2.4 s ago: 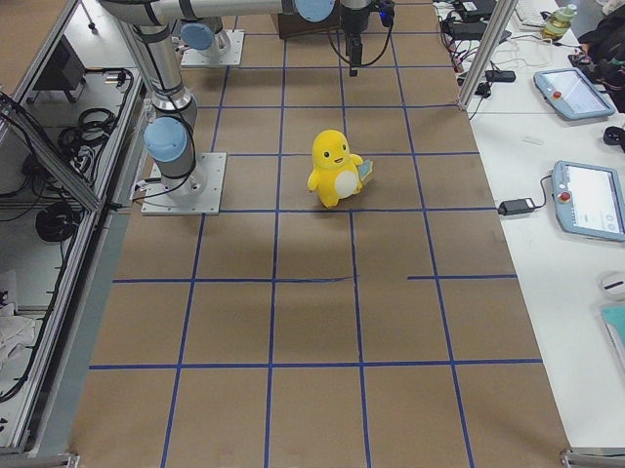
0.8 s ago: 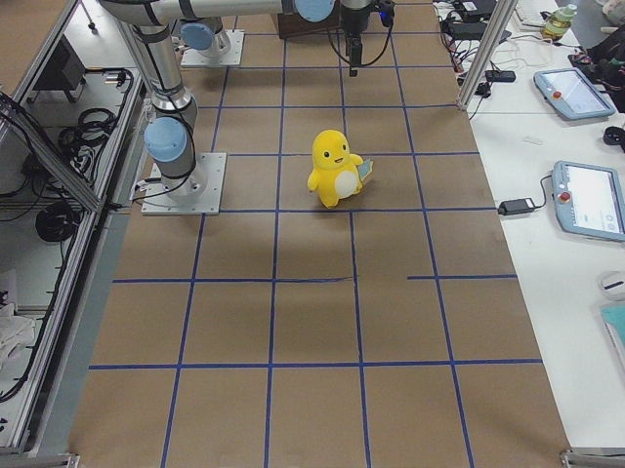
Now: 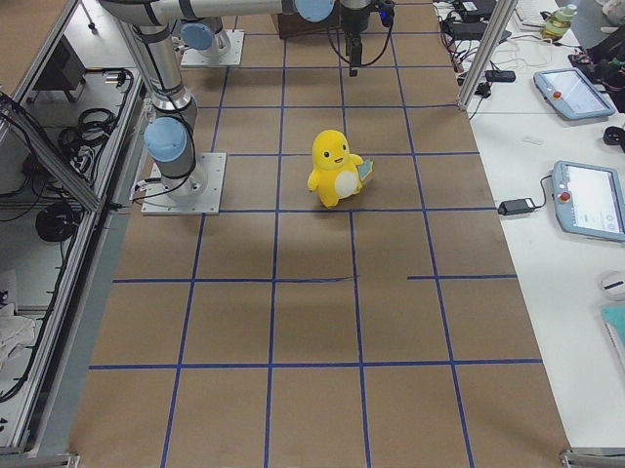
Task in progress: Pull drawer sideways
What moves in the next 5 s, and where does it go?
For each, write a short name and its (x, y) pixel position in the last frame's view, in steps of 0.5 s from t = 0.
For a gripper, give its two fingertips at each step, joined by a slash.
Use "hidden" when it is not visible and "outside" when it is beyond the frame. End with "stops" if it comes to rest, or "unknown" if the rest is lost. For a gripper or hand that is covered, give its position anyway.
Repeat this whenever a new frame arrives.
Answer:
robot's left gripper: outside outside outside/(340, 9) outside/(336, 18) (325, 2)/(332, 22) outside/(333, 14) outside/(332, 9) stops

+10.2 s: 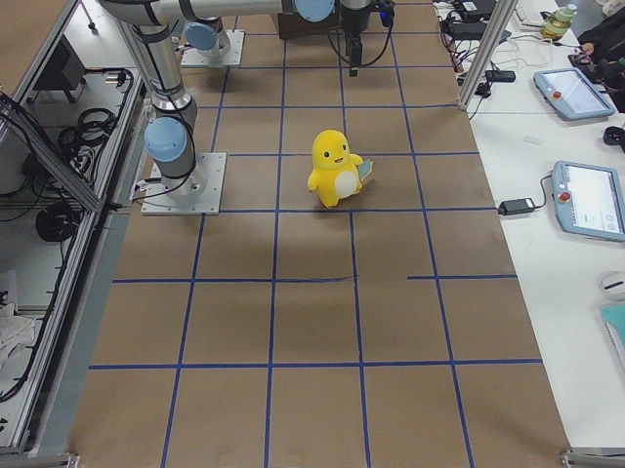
robot's left gripper: outside/(325, 0) outside/(326, 2) outside/(327, 3) (328, 2)/(328, 6) (329, 5)/(330, 8) (331, 7)/(331, 11) (333, 11)/(334, 14) (335, 13)/(335, 16) (336, 14)/(337, 18) (337, 7)/(340, 21) outside/(351, 16)

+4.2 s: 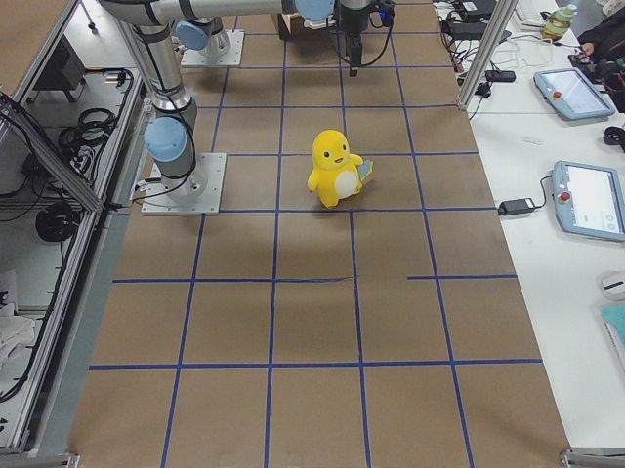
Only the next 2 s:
robot's left gripper: (336, 13)/(337, 19) (341, 2)/(343, 22) outside/(352, 11) outside/(350, 2) outside

